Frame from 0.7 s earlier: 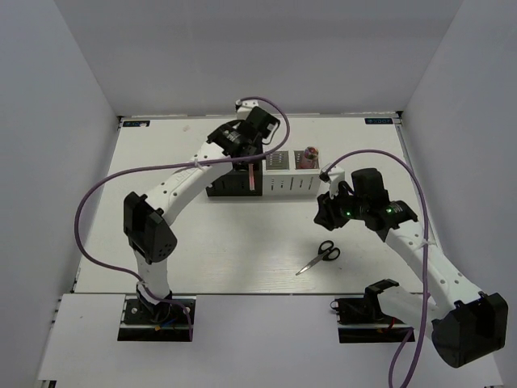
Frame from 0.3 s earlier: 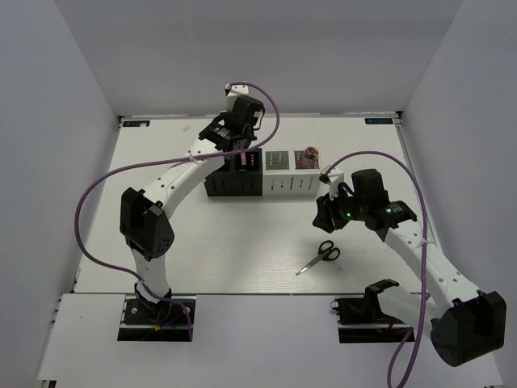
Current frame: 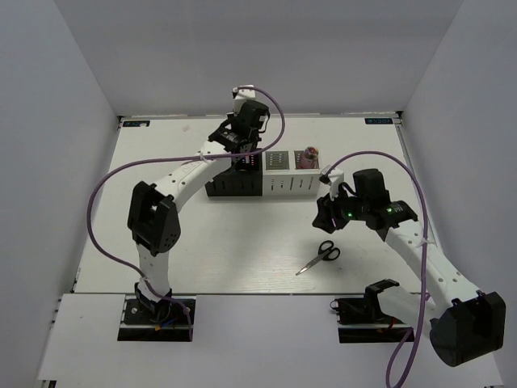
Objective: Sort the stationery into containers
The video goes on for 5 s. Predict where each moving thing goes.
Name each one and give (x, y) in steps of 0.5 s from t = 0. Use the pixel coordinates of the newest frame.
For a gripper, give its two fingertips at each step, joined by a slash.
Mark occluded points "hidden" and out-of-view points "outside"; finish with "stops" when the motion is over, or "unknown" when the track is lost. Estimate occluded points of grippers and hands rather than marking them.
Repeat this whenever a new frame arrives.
black-handled scissors: (321, 256) (321, 256) (321, 256) (321, 256) (321, 256) (321, 256) (321, 256) (321, 256) (310, 251) (294, 239) (280, 183)
robot's left gripper: (245, 131)/(245, 131) (235, 150)/(248, 149) (249, 150)/(250, 150) (296, 224)/(296, 224) (317, 229)/(324, 233) (323, 237)/(331, 243) (321, 238)/(327, 243) (319, 238)/(321, 240) (306, 235)/(306, 235) (287, 233)/(287, 233) (274, 155)/(274, 155)
robot's right gripper: (313, 223)/(321, 215) (314, 223)/(323, 214) (329, 222)/(329, 222) (343, 220)/(343, 220) (351, 219)/(351, 219) (352, 217)/(353, 217) (351, 217)/(352, 217) (352, 216)/(352, 216) (351, 216)/(352, 216) (348, 216)/(356, 216) (346, 218)/(346, 218)

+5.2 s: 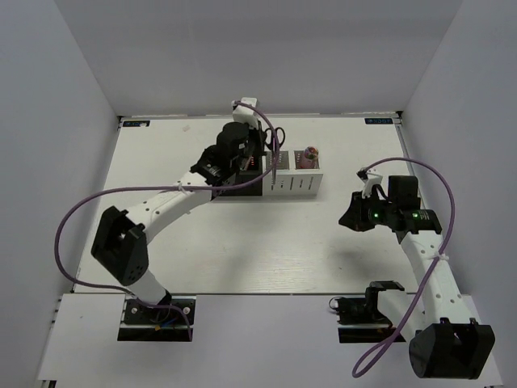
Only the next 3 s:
black-handled scissors: (275, 152) (287, 138) (284, 138) (282, 150) (280, 150) (278, 153) (275, 155)
robot's left gripper: (266, 134)/(266, 134) (280, 121)/(280, 121) (278, 121)/(278, 121) (275, 134)/(284, 139) (275, 131)/(282, 135) (254, 137)/(261, 141) (213, 216)/(235, 221)
robot's right gripper: (340, 221)/(341, 220) (335, 222)/(337, 221) (334, 222)/(336, 222) (335, 222)/(337, 221) (333, 223)/(339, 220) (328, 226)/(341, 220) (332, 220)/(353, 217)

